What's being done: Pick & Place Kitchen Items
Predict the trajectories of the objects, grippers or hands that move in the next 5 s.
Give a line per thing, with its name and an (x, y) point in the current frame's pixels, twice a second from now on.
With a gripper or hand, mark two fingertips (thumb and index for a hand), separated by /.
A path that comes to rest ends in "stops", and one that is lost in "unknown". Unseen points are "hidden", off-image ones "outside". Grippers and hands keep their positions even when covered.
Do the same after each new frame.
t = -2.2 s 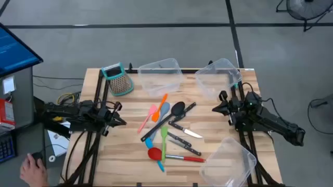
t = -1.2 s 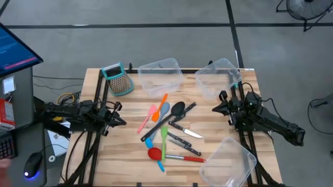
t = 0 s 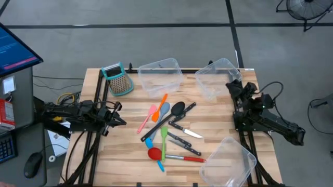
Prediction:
wide-bladed knife with black handle: (185, 129) (185, 129) (185, 129) (185, 129) (185, 129) (185, 129) (185, 129) (185, 127) (184, 128) (182, 126) (179, 125)
black-handled paring knife: (184, 113) (184, 113) (184, 113) (184, 113) (184, 113) (184, 113) (184, 113) hidden (187, 120) stops
human hand: outside outside outside outside outside outside outside (33, 179)/(50, 182) (42, 179)/(57, 182) (49, 179)/(61, 180) (56, 179)/(66, 178)
robot's right gripper: (225, 83)/(225, 83) (222, 74)/(222, 73) (188, 87)/(190, 81) (183, 107)/(186, 99) (177, 121)/(179, 114) (175, 129)/(178, 122) (173, 127)/(176, 121) (173, 125)/(174, 122) (172, 124)/(173, 122) (170, 124)/(171, 122) (166, 122)/(167, 120)

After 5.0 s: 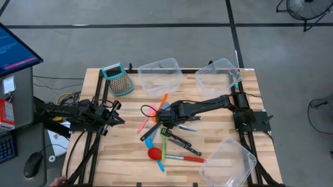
wide-bladed knife with black handle: (179, 125) (191, 134) (202, 142) (213, 152) (220, 162) (222, 164) (217, 155) (219, 148) (222, 153) (224, 159) (225, 164)
robot's right gripper: (166, 122)/(167, 120) (165, 119)/(166, 116) (184, 130)/(184, 126) (201, 151)/(202, 148) (208, 162)/(208, 159) (212, 164)/(213, 161) (203, 149)/(204, 146) (207, 144)/(209, 143) (208, 145)/(209, 143) (211, 154)/(212, 151) (212, 159)/(213, 157)

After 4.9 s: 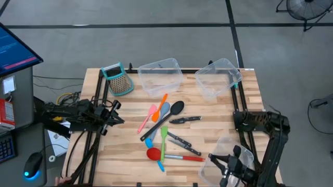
wide-bladed knife with black handle: (225, 164) (224, 162) (222, 160) (221, 160) (220, 163) (219, 166) (219, 168) hidden hidden (219, 168) (219, 168)
robot's right gripper: (211, 159)/(212, 156) (210, 156)/(211, 153) (208, 154)/(210, 151) (207, 154)/(209, 151) (205, 154)/(209, 147) (204, 152)/(207, 146) (206, 152)/(207, 151) (195, 150)/(195, 150) (180, 132)/(182, 127) (173, 145)/(174, 136) (174, 156)/(174, 147)

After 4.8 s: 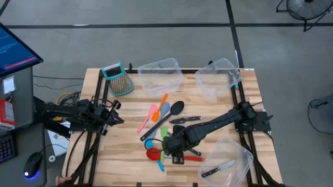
red serving spoon: (173, 156) (173, 156) (172, 153) (172, 149) (171, 146) (171, 118) (172, 91) (173, 65) (176, 68) (177, 68) (178, 71)
green silicone spatula: (163, 142) (163, 142) (163, 140) (163, 137) (163, 135) stops
robot's right gripper: (173, 152)/(174, 143) (176, 159)/(176, 151) (178, 161)/(178, 153) (179, 157)/(178, 155) (174, 148)/(174, 146) (168, 141)/(168, 139) (169, 110)/(169, 107) (176, 67)/(176, 65) (179, 67)/(179, 65) (182, 67)/(181, 65) (181, 69)/(180, 66)

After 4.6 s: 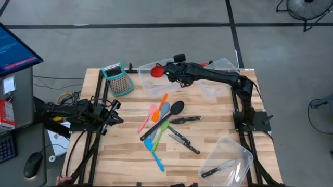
red serving spoon: (177, 68) (178, 71) (178, 75) (178, 78) (176, 79) (176, 79) (178, 79) (178, 80) (178, 78) (173, 74) (171, 74)
robot's right gripper: (182, 68)/(181, 66) (180, 70)/(179, 66) (168, 68)/(169, 58) (178, 83)/(184, 74) (188, 66)/(198, 61) (190, 76)/(199, 72) (185, 77)/(194, 74) (183, 78)/(189, 75) (183, 76)/(184, 75) (177, 73)/(178, 73) (179, 74)/(180, 73)

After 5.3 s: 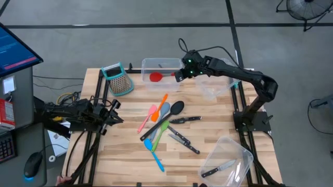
red serving spoon: (171, 74) (168, 75) (165, 78) stops
black serving spoon: (164, 119) (164, 119) (164, 119) (164, 119) (164, 119) (164, 119) (164, 119) (163, 119) (162, 117) (171, 98) (176, 72)
black-handled paring knife: (185, 120) (185, 120) (185, 120) (185, 120) (185, 120) (185, 120) (185, 120) (186, 121) (188, 125) stops
robot's right gripper: (178, 74)/(179, 73) (175, 75)/(177, 74) (173, 75)/(180, 71) (186, 89)/(193, 84) (164, 124)/(167, 114) (149, 128)/(147, 118) (151, 134)/(148, 124) (151, 132)/(150, 126) (148, 127)/(147, 124) (140, 93)/(140, 90) (149, 58)/(150, 55)

